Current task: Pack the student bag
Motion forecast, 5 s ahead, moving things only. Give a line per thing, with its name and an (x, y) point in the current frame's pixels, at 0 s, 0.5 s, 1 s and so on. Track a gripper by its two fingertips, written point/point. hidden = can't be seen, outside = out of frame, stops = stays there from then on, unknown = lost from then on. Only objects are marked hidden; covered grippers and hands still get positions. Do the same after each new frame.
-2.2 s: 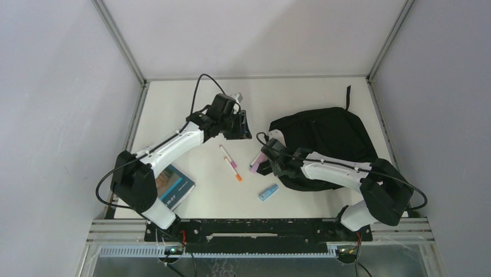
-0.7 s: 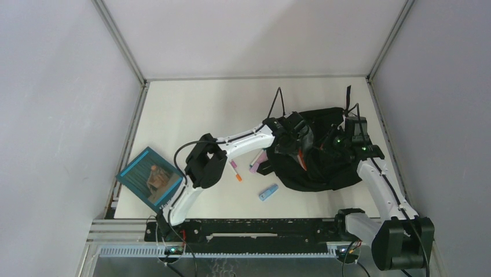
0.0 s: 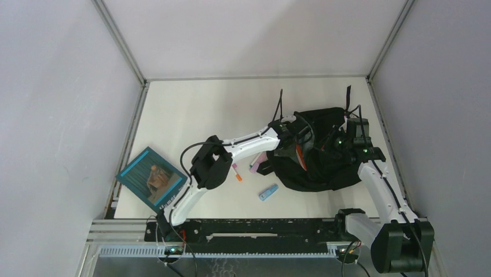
robot's left gripper: (281, 155)/(288, 155) (283, 156)/(283, 156) (287, 157)/(287, 157) (290, 172)/(290, 172) (291, 172)/(291, 172) (281, 154)/(290, 158) (201, 147)/(214, 144) (163, 170)/(182, 162) (167, 180)/(183, 174) (178, 171)/(178, 171) (178, 163)/(187, 159)
robot's right gripper: (316, 146)/(316, 146) (317, 146)/(317, 146) (323, 147)/(323, 147) (327, 147)/(327, 147) (332, 146)/(332, 146) (324, 155)/(324, 155) (305, 139)/(316, 145) (259, 158)/(271, 155) (246, 165)/(259, 161) (248, 165)/(261, 161) (251, 164)/(263, 161)

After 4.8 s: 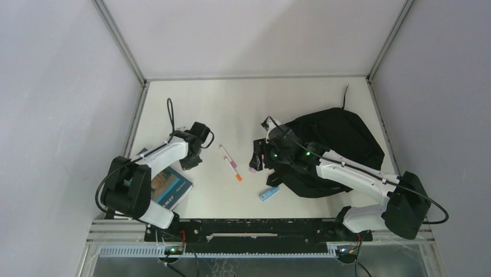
teal Humor book: (153, 181) (153, 181) (153, 181) (163, 168) (189, 151) (190, 150) (190, 150) (192, 150) (195, 149) stops
robot's left gripper: (187, 167)/(187, 167) (147, 169)/(163, 152) (148, 202)/(157, 182) (156, 182)/(170, 166) (184, 162)/(203, 155) (163, 162)/(181, 149) (160, 154)/(176, 141) (173, 135)/(188, 125) (178, 120)/(195, 112) (172, 173)/(188, 157) (181, 191)/(192, 173)
robot's right gripper: (251, 164)/(263, 161) (251, 164)/(264, 161) (251, 165)/(264, 161) (251, 165)/(264, 161) (251, 164)/(264, 161) (243, 160)/(254, 158) (238, 157)/(250, 155) (239, 159)/(250, 157) (239, 153)/(251, 152) (226, 128)/(237, 130) (218, 121)/(229, 124)

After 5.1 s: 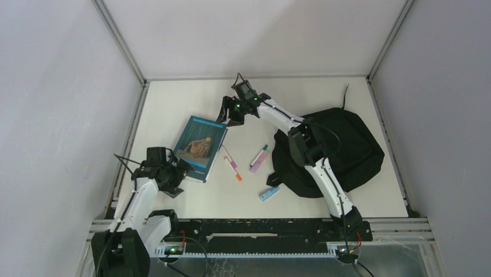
teal Humor book: (196, 148) (193, 149) (191, 150) (189, 151) (189, 152) (189, 153) (188, 152) stops
robot's left gripper: (182, 189)/(193, 171) (180, 185)/(192, 167) (177, 183)/(189, 166) (174, 183)/(187, 166) stops
robot's right gripper: (217, 123)/(227, 125) (216, 122)/(218, 123) (213, 120)/(219, 124) (212, 123)/(215, 125) (211, 127)/(214, 129) (211, 129)/(215, 132) (212, 131)/(215, 133) (208, 121)/(211, 123) (209, 123)/(213, 127) (206, 121)/(211, 124) (206, 124)/(207, 124)

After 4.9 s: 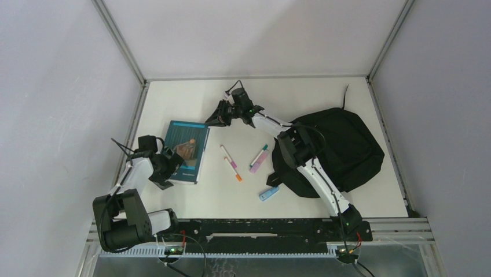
teal Humor book: (185, 152) (186, 152) (192, 137) (194, 138) (194, 138) (193, 138) (193, 136) (184, 125) (182, 113) (204, 107) (207, 109)
robot's left gripper: (173, 184)/(186, 167) (173, 183)/(186, 166) (176, 168)/(188, 151) (179, 170)/(188, 152) (180, 180)/(186, 161) (185, 174)/(187, 157) (185, 162)/(185, 146) (180, 144)/(180, 141) (175, 132)/(175, 132) (188, 122)/(188, 122) (189, 126)/(189, 126)
robot's right gripper: (206, 123)/(207, 124) (209, 124)/(209, 124) (215, 108)/(215, 108) (220, 112)/(220, 112) (220, 110)/(220, 110) (220, 110)/(220, 110) (218, 108)/(218, 108) (218, 107)/(218, 107) (224, 104)/(233, 115) (246, 98)/(247, 109) (245, 100)/(244, 110)

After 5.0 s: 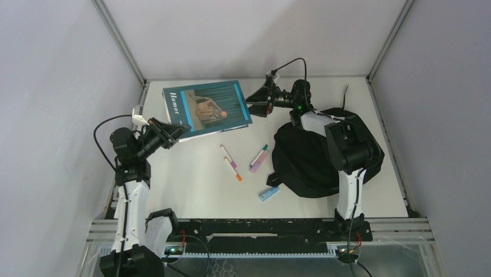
teal Humor book: (207, 109) (209, 109) (211, 109) (218, 112) (214, 120) (208, 121) (212, 133) (217, 140) (221, 143) (244, 146) (273, 147)
robot's left gripper: (190, 126)/(190, 126) (189, 125)/(189, 125) (191, 126)/(191, 126) (188, 129)/(193, 122) (189, 125)/(191, 121) (185, 119)/(185, 119) (188, 130)/(188, 130) (197, 139)/(197, 139) (200, 141)/(200, 141) (221, 140)/(221, 140) (253, 146)/(253, 146)
robot's right gripper: (244, 101)/(244, 110) (242, 101)/(242, 110) (236, 106)/(235, 110) (241, 110)/(241, 112) (238, 117)/(237, 119) (246, 109)/(256, 114) (281, 147)/(295, 148) (282, 153)/(294, 153) (289, 153)/(289, 153) (309, 135)/(309, 135) (314, 129)/(314, 129)

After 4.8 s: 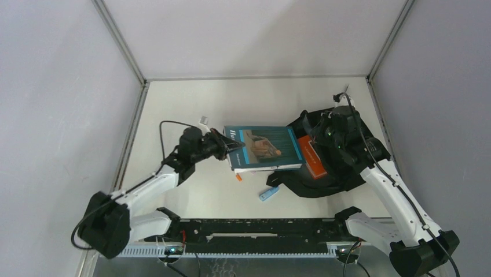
teal Humor book: (265, 148) (293, 144) (314, 145) (318, 143) (321, 147) (319, 151) (316, 152) (316, 151) (316, 151) hidden hidden
robot's left gripper: (244, 145)/(244, 145) (277, 140)/(277, 140) (300, 141)/(300, 141) (305, 140)/(305, 140) (308, 145)/(314, 138) (298, 163)/(315, 154) (292, 163)/(311, 157) (275, 160)/(294, 159) (230, 155)/(249, 151) (225, 155)/(244, 152) (232, 154)/(250, 153)
robot's right gripper: (313, 132)/(313, 132) (313, 125)/(313, 125) (309, 126)/(309, 126) (308, 127)/(308, 127) (306, 128)/(306, 128) (307, 128)/(307, 128) (308, 128)/(308, 128) (311, 128)/(311, 128) (294, 139)/(294, 139) (284, 146)/(299, 147) (322, 141)/(337, 145)

